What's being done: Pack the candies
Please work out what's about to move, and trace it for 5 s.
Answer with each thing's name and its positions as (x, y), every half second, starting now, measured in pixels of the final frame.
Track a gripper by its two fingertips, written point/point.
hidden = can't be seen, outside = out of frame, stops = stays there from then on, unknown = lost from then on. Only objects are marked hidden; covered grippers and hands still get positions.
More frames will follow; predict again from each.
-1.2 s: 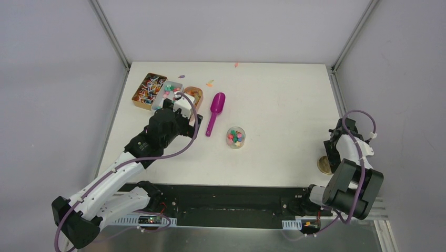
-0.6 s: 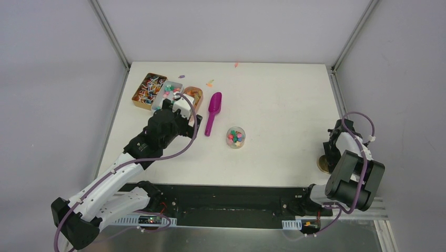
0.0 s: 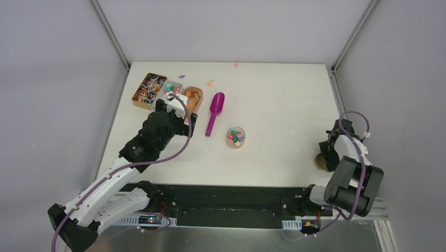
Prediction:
gold round lid: (322, 162) (305, 146) (274, 123) (259, 127) (244, 133) (237, 135) stops
robot's left gripper: (172, 109)/(193, 118) (168, 108)/(190, 116) (159, 106)/(183, 113) (150, 106)/(175, 110) (151, 106)/(176, 110) (151, 106)/(176, 110) (151, 106)/(176, 110) (165, 108)/(188, 114) (197, 115)/(213, 120) (218, 121)/(228, 123) (222, 127)/(230, 130)
robot's right gripper: (324, 153)/(330, 170) (302, 138)/(315, 151) (267, 117)/(284, 122) (231, 126)/(248, 122) (230, 133)/(246, 128) (228, 135)/(244, 130) (226, 135)/(246, 130) (229, 128)/(248, 124) (247, 130)/(251, 129) (243, 130)/(245, 129) (243, 132)/(246, 132)

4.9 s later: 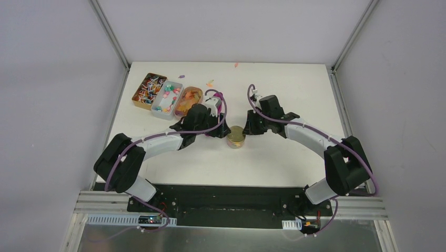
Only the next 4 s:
robot's left gripper: (222, 127)/(230, 129) (224, 129)/(230, 130) (227, 130)/(231, 131) (227, 132)/(233, 134) (229, 132)/(232, 132) (231, 128)/(234, 129) (220, 114)/(231, 116) (193, 82)/(213, 87) (183, 98)/(203, 103)
robot's right gripper: (243, 132)/(246, 132) (243, 133)/(245, 132) (243, 132)/(245, 132) (243, 131)/(245, 131) (245, 133)/(246, 133) (246, 135)/(249, 135) (249, 127)/(266, 129) (264, 107)/(284, 107) (271, 108)/(292, 108)

